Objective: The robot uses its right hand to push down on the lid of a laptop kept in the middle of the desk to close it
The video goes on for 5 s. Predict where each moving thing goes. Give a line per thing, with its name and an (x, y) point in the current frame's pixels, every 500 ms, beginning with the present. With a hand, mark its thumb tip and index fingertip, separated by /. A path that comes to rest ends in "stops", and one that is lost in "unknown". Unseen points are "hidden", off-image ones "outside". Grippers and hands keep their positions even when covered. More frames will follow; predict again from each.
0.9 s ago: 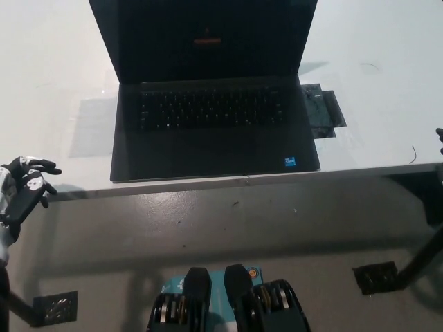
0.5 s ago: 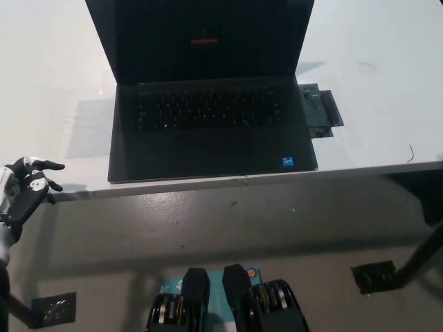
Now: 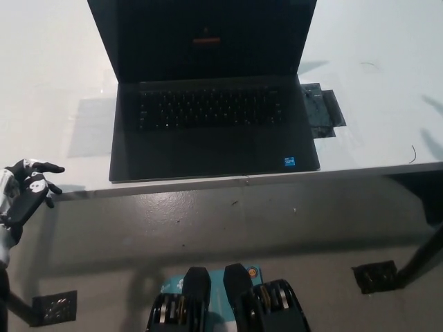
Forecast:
grey laptop: (210, 87) (210, 87) (210, 87) (210, 87) (210, 87) (208, 98) (205, 120) (208, 127) stops
right robot hand: outside outside outside outside (273, 0)/(292, 0) (271, 30)/(287, 0) (279, 90)/(281, 41) (280, 150)/(281, 108) (280, 166)/(282, 128) (345, 179)/(343, 131) (404, 192)/(399, 133)

